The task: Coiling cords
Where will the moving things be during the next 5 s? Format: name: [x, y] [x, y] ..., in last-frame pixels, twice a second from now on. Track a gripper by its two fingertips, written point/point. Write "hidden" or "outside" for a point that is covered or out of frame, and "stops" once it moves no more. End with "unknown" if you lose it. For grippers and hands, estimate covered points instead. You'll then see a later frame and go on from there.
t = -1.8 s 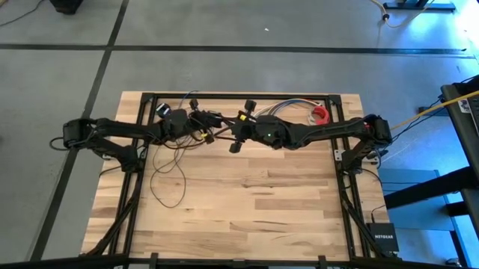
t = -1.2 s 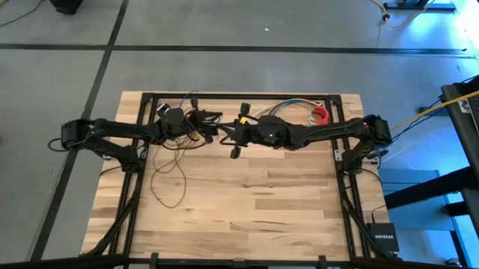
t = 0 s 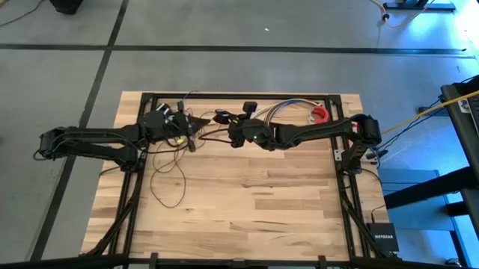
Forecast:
black cord spool: [222, 117] [220, 115] [219, 113] [218, 114] [218, 114] [218, 114] [214, 116] [210, 118] [214, 126] [221, 136] [226, 134]
robot's left gripper: [210, 122]/[210, 122] [221, 130]/[222, 130] [209, 142]/[210, 144] [216, 147]/[216, 154] [221, 148]/[222, 154] [226, 147]/[226, 153] [227, 147]/[228, 149] [230, 142]/[230, 142] [228, 129]/[228, 130] [219, 124]/[219, 124] [207, 118]/[207, 118]
robot's right gripper: [230, 114]/[230, 114] [225, 111]/[225, 111] [227, 110]/[227, 110] [225, 111]/[226, 111] [225, 110]/[225, 110] [225, 110]/[225, 110] [222, 113]/[222, 113] [219, 113]/[219, 113] [216, 123]/[216, 123] [228, 132]/[228, 132] [234, 133]/[234, 133]

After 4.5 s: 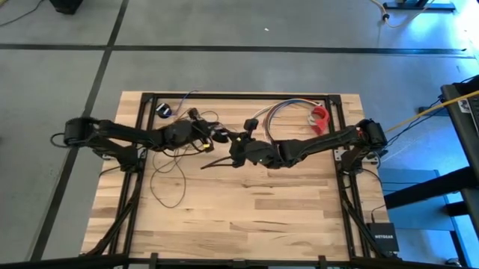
black cord spool: [221, 136] [226, 134] [225, 127] [221, 126] [217, 126] [214, 126] [213, 126] [213, 126] [212, 126] [215, 132] [221, 137]
robot's left gripper: [219, 124]/[219, 124] [207, 118]/[207, 118] [211, 128]/[211, 129] [223, 135]/[223, 135] [226, 135]/[226, 135] [224, 134]/[225, 137] [216, 137]/[218, 144] [226, 144]/[227, 150] [231, 144]/[232, 147] [228, 134]/[228, 134] [215, 126]/[215, 126]
robot's right gripper: [228, 132]/[228, 132] [234, 133]/[234, 133] [234, 124]/[234, 124] [225, 123]/[225, 123] [219, 122]/[219, 122] [218, 121]/[218, 121] [219, 121]/[219, 121] [218, 120]/[218, 120] [218, 120]/[218, 120] [218, 126]/[218, 126] [226, 138]/[227, 138]

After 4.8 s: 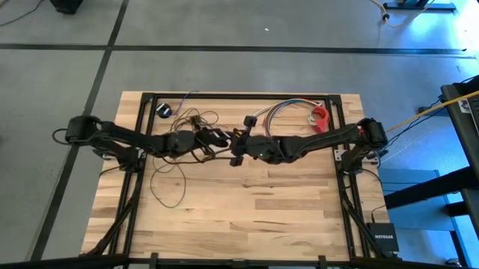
black cord spool: [220, 138] [221, 134] [222, 130] [222, 126] [221, 123] [221, 125] [219, 126] [218, 132] [217, 130] [212, 121] [211, 124]
robot's left gripper: [220, 129]/[220, 129] [211, 121]/[211, 122] [208, 129]/[209, 130] [218, 138]/[218, 139] [229, 141]/[229, 141] [226, 145]/[226, 145] [204, 143]/[206, 150] [198, 132]/[200, 139] [208, 143]/[208, 149] [225, 135]/[227, 142] [225, 127]/[228, 135]
robot's right gripper: [225, 134]/[225, 133] [229, 138]/[229, 138] [234, 125]/[235, 125] [228, 121]/[228, 121] [223, 119]/[223, 119] [223, 119]/[223, 119] [222, 120]/[222, 120] [219, 128]/[219, 128] [218, 124]/[218, 124] [213, 114]/[213, 113] [213, 116]/[213, 115]

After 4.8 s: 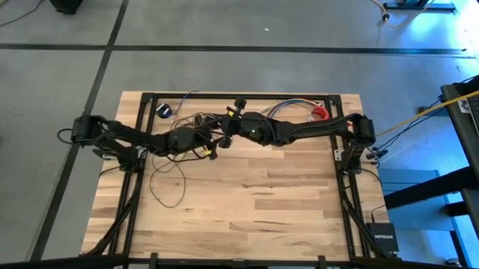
black cord spool: [211, 122] [212, 127] [213, 132] [221, 137] [229, 140] [238, 145] [247, 157] [252, 161] [254, 165] stops
robot's left gripper: [223, 127]/[227, 135] [226, 129]/[228, 133] [221, 127]/[221, 127] [211, 123]/[211, 123] [205, 122]/[205, 122] [203, 126]/[203, 126] [216, 150]/[216, 151] [237, 151]/[237, 151] [227, 135]/[227, 135] [222, 133]/[222, 133] [233, 145]/[233, 145]
robot's right gripper: [214, 115]/[214, 114] [210, 119]/[210, 119] [212, 125]/[212, 125] [223, 130]/[223, 130] [234, 135]/[234, 135] [242, 138]/[242, 138] [249, 156]/[249, 156] [255, 161]/[255, 161] [257, 169]/[257, 169] [267, 171]/[267, 171] [265, 170]/[265, 170]

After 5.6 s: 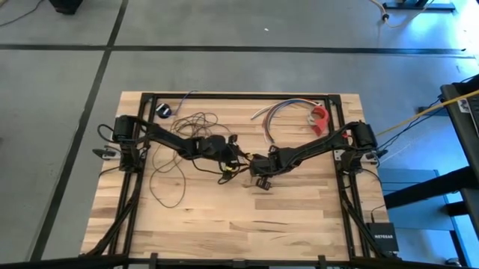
robot's left gripper: [249, 158]/[248, 164] [253, 167]/[252, 172] [252, 170]/[252, 170] [251, 169]/[251, 169] [250, 169]/[250, 169] [248, 166]/[248, 166] [248, 163]/[247, 163] [237, 159]/[237, 159] [246, 153]/[246, 153] [238, 144]/[238, 144] [229, 137]/[229, 138]
robot's right gripper: [264, 169]/[264, 169] [263, 169]/[263, 169] [262, 169]/[263, 168] [271, 173]/[272, 170] [263, 167]/[264, 162] [259, 163]/[259, 160] [259, 160]/[260, 160] [258, 160]/[258, 160] [261, 163]/[261, 163] [264, 164]/[264, 164] [266, 165]/[266, 165]

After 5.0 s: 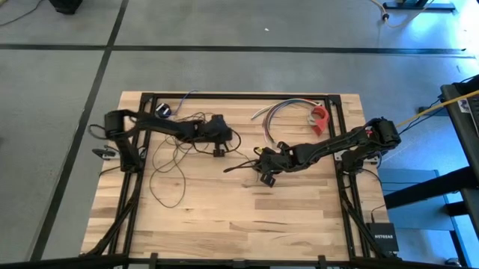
black cord spool: [258, 164] [258, 164] [258, 164] [258, 164] [258, 163] [257, 159] [256, 158] [256, 157] [256, 157] [255, 155] [254, 153]
robot's left gripper: [229, 137]/[229, 138] [245, 164]/[245, 165] [254, 162]/[253, 170] [257, 166]/[256, 170] [251, 166]/[251, 166] [250, 160]/[250, 161] [250, 160]/[250, 161] [246, 156]/[246, 160] [255, 159]/[254, 162] [248, 158]/[248, 158] [247, 157]/[247, 157]
robot's right gripper: [266, 165]/[266, 165] [266, 164]/[266, 164] [265, 164]/[265, 164] [265, 164]/[265, 164] [261, 167]/[262, 164] [260, 157]/[261, 153] [260, 155]/[260, 154] [261, 155]/[261, 155] [260, 155]/[260, 155] [259, 157]/[259, 155] [256, 151]/[257, 148]

